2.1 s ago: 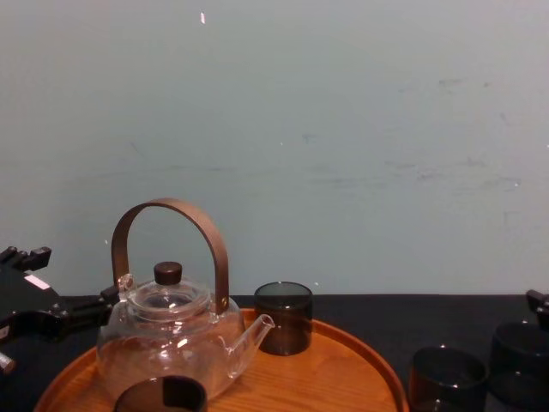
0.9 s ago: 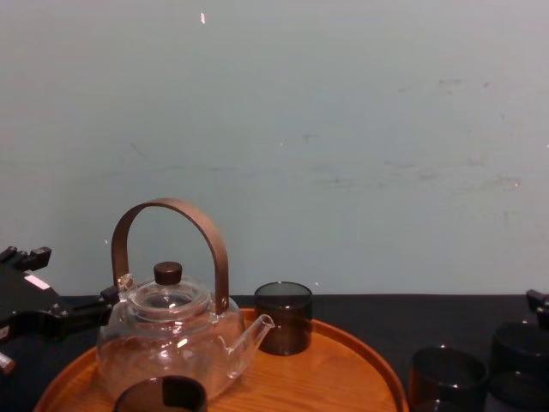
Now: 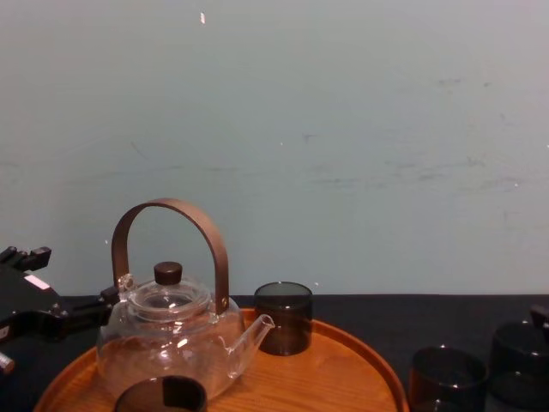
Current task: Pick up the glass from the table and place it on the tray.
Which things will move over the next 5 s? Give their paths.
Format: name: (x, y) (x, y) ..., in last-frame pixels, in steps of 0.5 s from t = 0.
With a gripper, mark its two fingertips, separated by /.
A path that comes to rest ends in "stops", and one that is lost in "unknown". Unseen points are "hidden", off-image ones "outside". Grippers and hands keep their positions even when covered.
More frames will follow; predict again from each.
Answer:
right gripper: (534, 315)/(547, 282) (507, 352)/(547, 316) (473, 381)/(529, 341) (447, 402)/(507, 360) (436, 409)/(494, 369) (431, 408)/(488, 368) (425, 406)/(481, 368) (414, 410)/(469, 375) (413, 409)/(467, 373) (413, 404)/(467, 368) (412, 400)/(465, 365)

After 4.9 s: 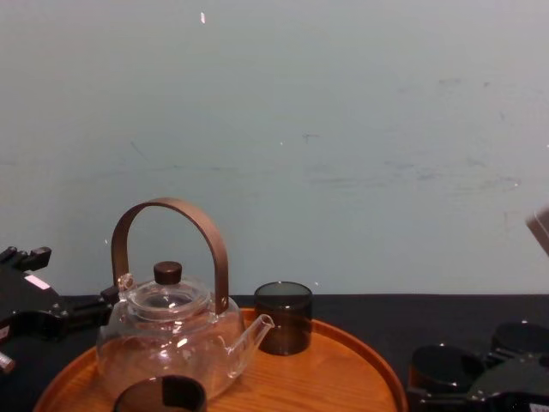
smoky gray glass: (447, 384) (447, 384) (447, 384) (446, 369) (429, 364) (388, 372) (347, 379) (318, 389) (294, 396) (283, 400) (279, 402)
right gripper: (412, 400)/(465, 365) (411, 398)/(463, 364) (412, 398)/(462, 364) (411, 378)/(463, 344) (394, 372)/(447, 335) (352, 385)/(406, 344) (311, 397)/(365, 354) (280, 407)/(335, 369) (256, 410)/(312, 382) (244, 410)/(300, 396) (238, 410)/(296, 404)

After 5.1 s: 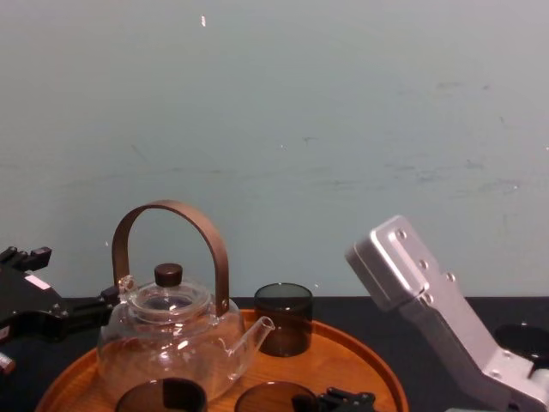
right gripper: (238, 410)/(295, 405) (245, 410)/(304, 389) (254, 410)/(317, 370) (277, 407)/(341, 351) (360, 389)/(417, 339) (449, 405)/(504, 357) outside outside outside (530, 367)/(547, 333) (524, 365)/(547, 332)

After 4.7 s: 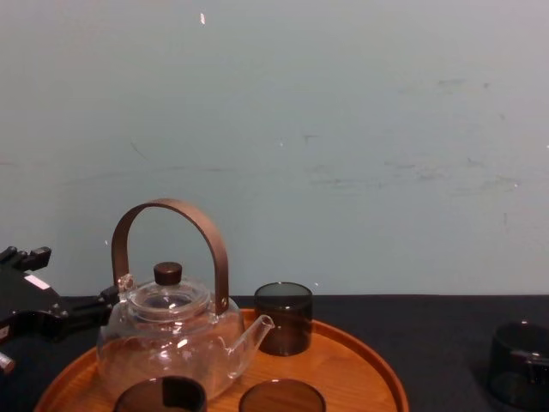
smoky gray glass: (522, 366) (522, 366) (522, 366) (522, 366) (522, 366) (522, 366) (522, 360) (509, 333) (445, 327) (398, 324) (372, 324)
right gripper: (530, 367)/(547, 333) (521, 364)/(547, 331) (511, 360)/(547, 329) (501, 360)/(547, 331) (493, 360)/(544, 338) (494, 360)/(543, 339) (494, 354)/(542, 334) (479, 330)/(527, 309) (415, 326)/(460, 298) (369, 324)/(412, 293) (342, 325)/(385, 294)

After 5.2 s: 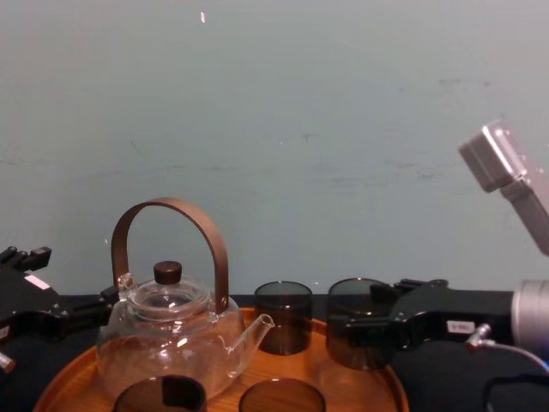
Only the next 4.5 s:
smoky gray glass: (361, 324) (341, 338) (341, 352) (338, 356) (336, 366) stops
right gripper: (332, 325)/(374, 294) (312, 342)/(353, 309) (311, 355)/(353, 322) (309, 360)/(349, 326) (309, 359)/(352, 322) (317, 348)/(360, 312) (352, 304)/(395, 272) (425, 285)/(469, 254) (489, 286)/(537, 261) (501, 292)/(547, 267)

